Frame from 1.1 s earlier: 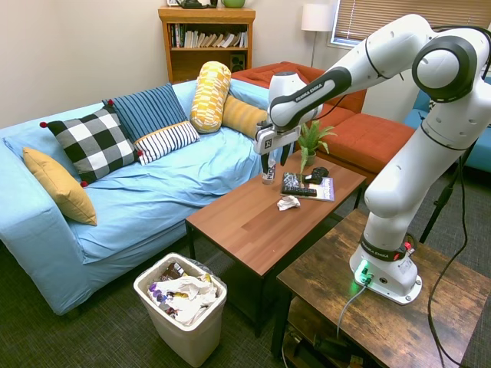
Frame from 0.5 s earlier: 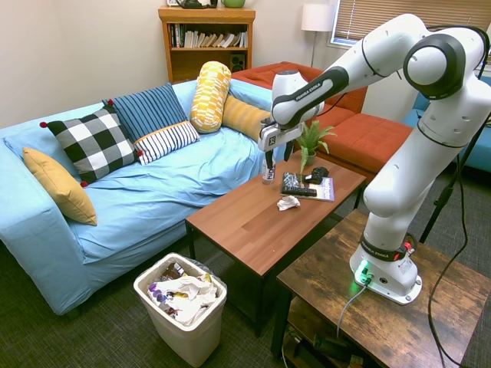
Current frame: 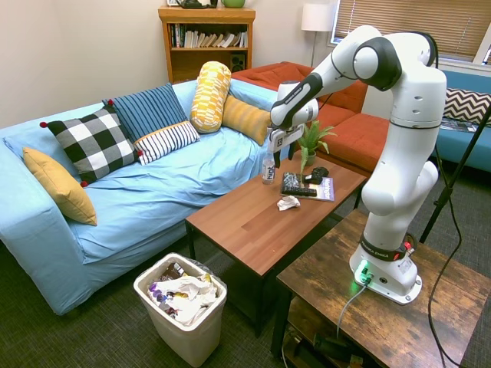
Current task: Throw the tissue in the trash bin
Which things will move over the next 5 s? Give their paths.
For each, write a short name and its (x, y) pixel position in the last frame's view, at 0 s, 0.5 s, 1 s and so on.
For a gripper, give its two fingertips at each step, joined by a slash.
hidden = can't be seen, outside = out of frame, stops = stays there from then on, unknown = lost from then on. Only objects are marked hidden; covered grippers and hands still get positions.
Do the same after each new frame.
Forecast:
crumpled white tissue: (288, 202) (288, 202) (288, 202) (289, 202) (290, 202) (291, 202) (293, 203) (290, 198) (269, 191) (230, 205) (199, 235)
robot gripper: (278, 168)/(290, 159) (279, 180)/(291, 172) (281, 193)/(292, 184) (283, 203)/(292, 194) (284, 204)/(292, 197) (286, 206)/(291, 200) (287, 207)/(291, 203) (285, 202)/(287, 199) (263, 194)/(266, 192) (225, 208)/(227, 205) (193, 237)/(196, 234)

